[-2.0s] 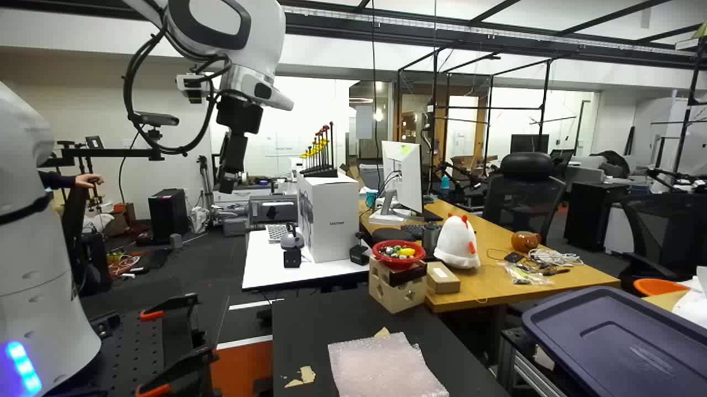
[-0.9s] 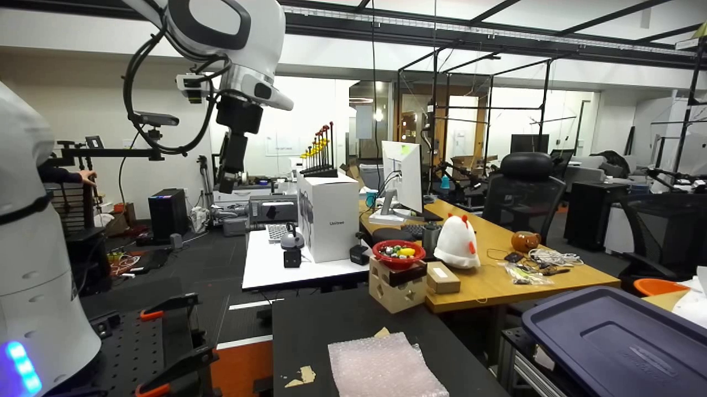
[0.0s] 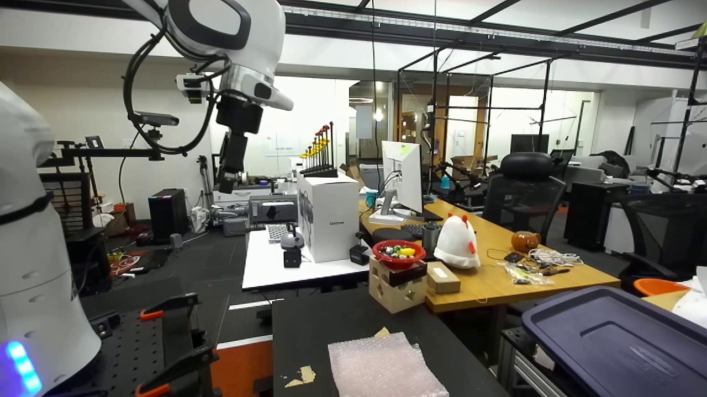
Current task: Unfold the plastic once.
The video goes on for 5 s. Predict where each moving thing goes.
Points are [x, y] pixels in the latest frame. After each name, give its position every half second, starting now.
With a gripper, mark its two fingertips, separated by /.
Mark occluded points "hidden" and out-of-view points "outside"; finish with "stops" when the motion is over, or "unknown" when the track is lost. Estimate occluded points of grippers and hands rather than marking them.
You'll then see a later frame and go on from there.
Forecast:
gripper: [228, 193]/[224, 184] [228, 193]/[224, 184] [231, 197]/[226, 187] [265, 210]/[260, 201] [300, 218]/[300, 211] [335, 246]/[339, 239] [348, 275]/[353, 269] [363, 310]/[360, 299] [372, 332]/[363, 317] [370, 332]/[361, 315] [363, 346]/[360, 329]

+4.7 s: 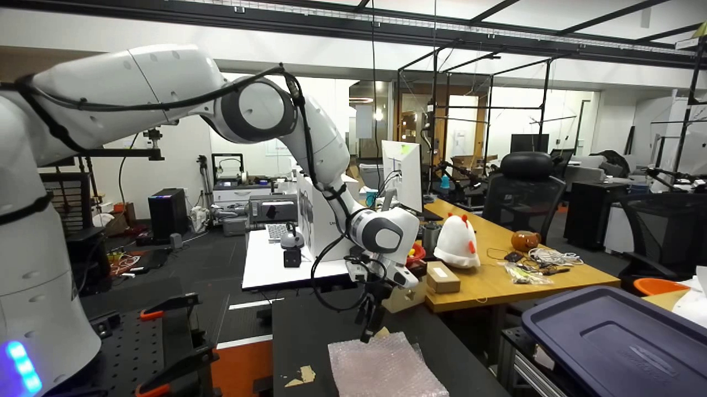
gripper: [365, 341]/[359, 324] [364, 346]/[363, 334] [365, 341]/[365, 338] [377, 320]/[377, 320] [384, 301]/[383, 298] [374, 325]/[374, 314] [377, 340]/[378, 326] [383, 343]/[383, 335] [383, 335]/[383, 335] [379, 335]/[379, 326] [376, 346]/[376, 335]

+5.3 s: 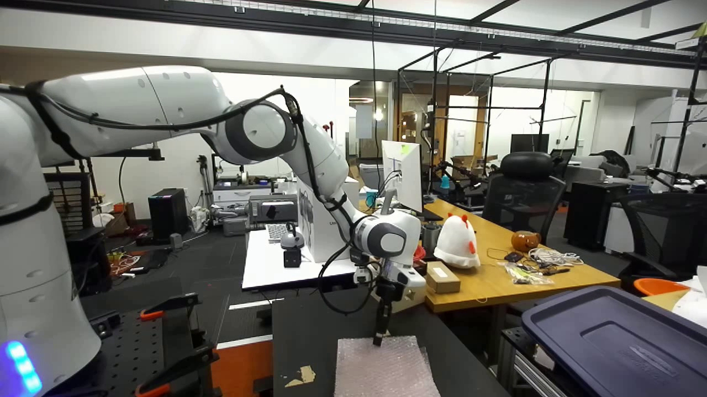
pink bubble wrap sheet: [383, 369] [387, 358] [390, 347] [374, 323] [353, 333] [336, 353] [342, 344] [376, 306] [379, 309] [382, 323] [385, 340]
gripper: [378, 344]/[378, 337] [381, 340]/[381, 340] [380, 298]/[380, 298] [367, 259]/[367, 259] [349, 269]/[349, 269] [339, 303]/[340, 303] [357, 286]/[357, 286] [371, 249]/[371, 249] [376, 244]/[376, 244] [379, 272]/[379, 272] [368, 296]/[368, 296]

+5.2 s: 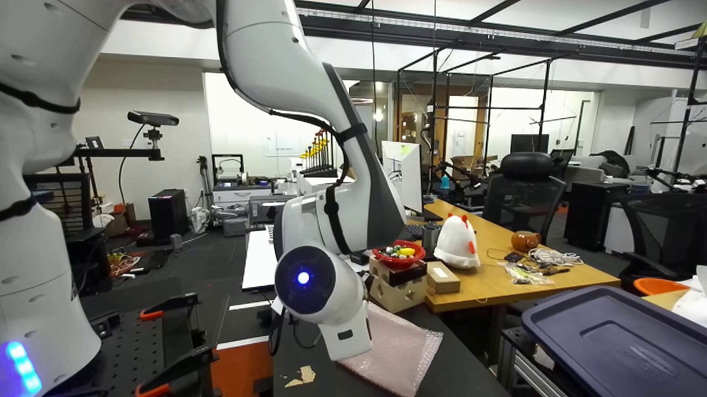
pink bubble wrap sheet: [387, 347] [387, 351] [388, 351] [384, 356] [380, 361] stops
gripper: [359, 308]/[360, 307] [338, 341]/[338, 341] [317, 356]/[330, 347] [276, 375]/[317, 362] [290, 300]/[336, 309] [328, 261]/[367, 266] [350, 269]/[384, 265] [349, 300]/[380, 295] [354, 327]/[377, 316] [357, 327]/[374, 313] [360, 343]/[378, 328]

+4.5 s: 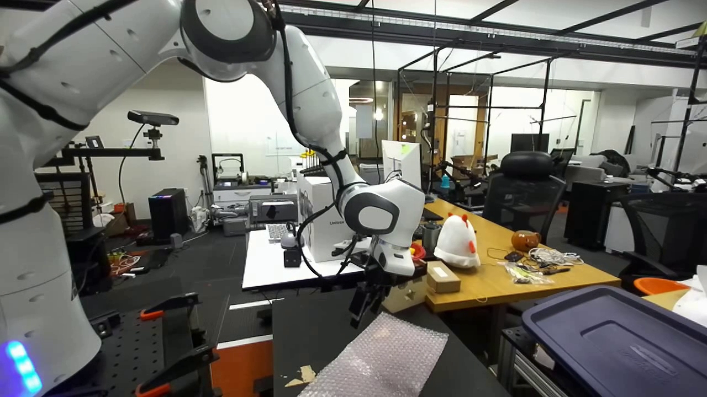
gripper: [357, 327]/[374, 313] [359, 341]/[377, 326] [370, 372]/[389, 353] [378, 394]/[394, 370] outside/[397, 370] outside/[396, 369] outside/[398, 375] outside/[388, 380] [357, 394]/[383, 375] outside outside/[384, 396]

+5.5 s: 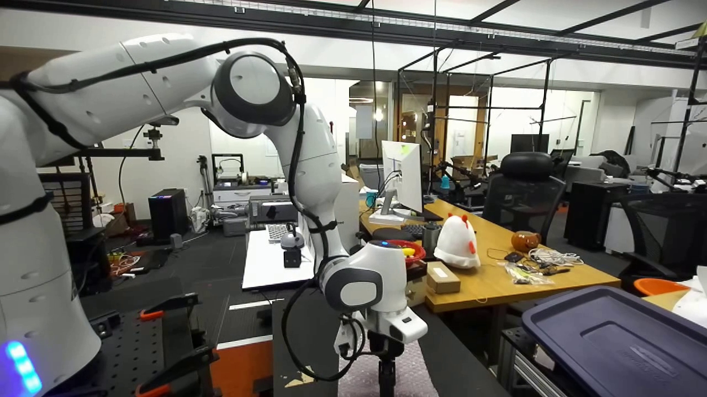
gripper: outside/[389, 385] outside/[396, 382] outside/[382, 377] [368, 375]/[367, 349] [366, 352]/[363, 330] [368, 324]/[361, 306] [364, 306]/[358, 288] [348, 293]/[345, 273] [335, 266]/[331, 247] [306, 266]/[297, 244] [272, 280]/[267, 250]

